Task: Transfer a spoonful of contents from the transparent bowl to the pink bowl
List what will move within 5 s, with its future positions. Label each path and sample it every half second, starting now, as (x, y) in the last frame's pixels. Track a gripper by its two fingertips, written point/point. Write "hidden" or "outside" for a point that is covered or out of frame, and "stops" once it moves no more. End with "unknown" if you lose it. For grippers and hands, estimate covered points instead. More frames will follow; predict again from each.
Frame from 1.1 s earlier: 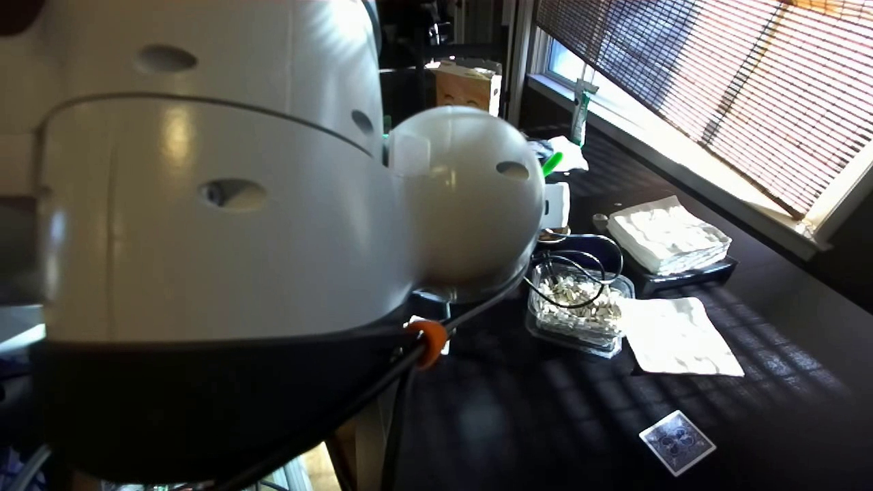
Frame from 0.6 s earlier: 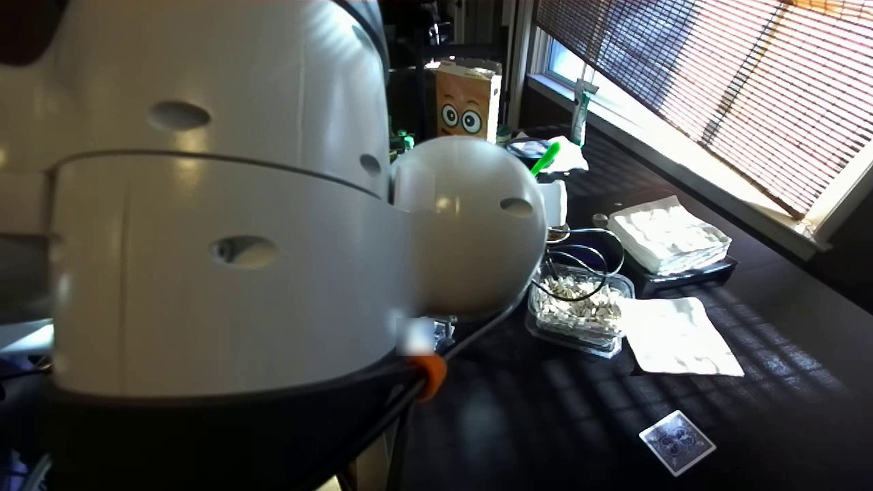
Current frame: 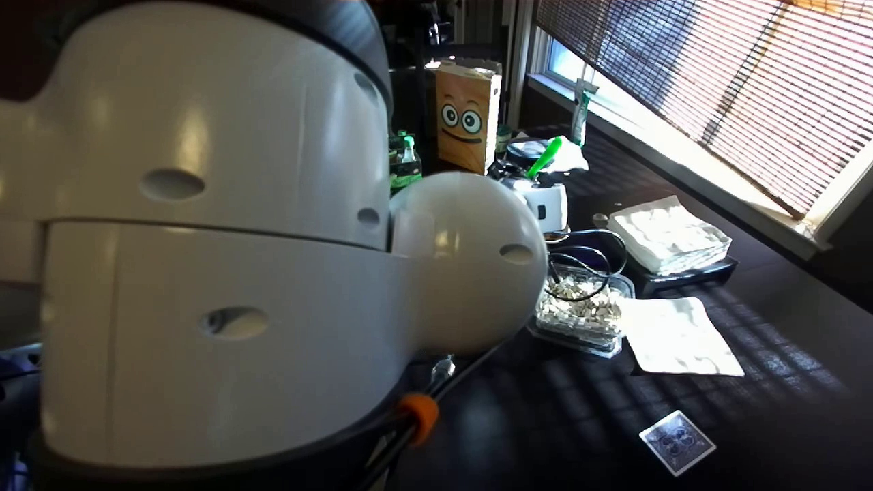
green plastic spoon: (537, 165) (529, 176) (522, 188) (519, 206) (523, 227) (520, 250) (511, 276) (504, 296) (498, 316) (490, 323) (486, 323)
gripper: (532, 178)/(527, 173) (541, 177)/(536, 172) (528, 177)/(524, 172) (537, 204)/(534, 198) (526, 230)/(524, 224) (517, 258)/(516, 252) (507, 284)/(506, 278) (501, 299)/(503, 293) (490, 320)/(493, 314) (486, 326)/(490, 320) (482, 325)/(486, 320)

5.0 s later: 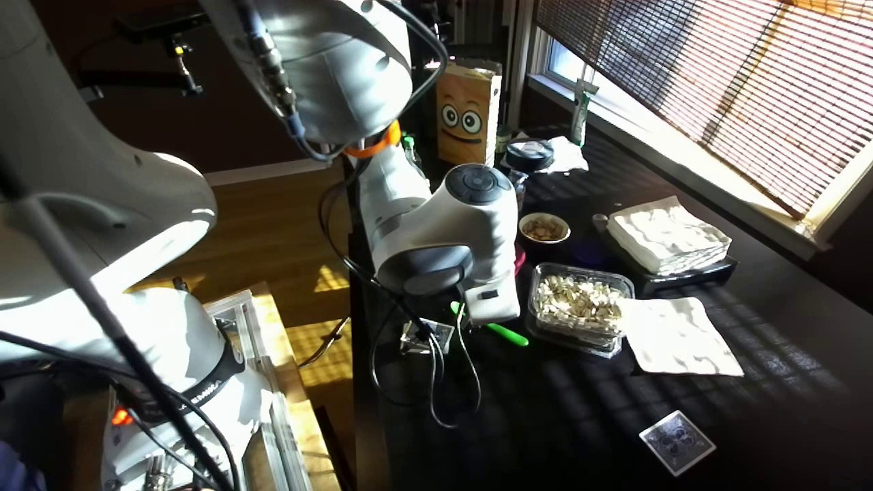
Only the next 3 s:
gripper: (482, 325)/(486, 320) (485, 328)/(489, 322) (486, 328)/(496, 313) (489, 322)/(505, 288) (483, 313)/(486, 275) (482, 312)/(481, 275) (479, 310)/(477, 275)

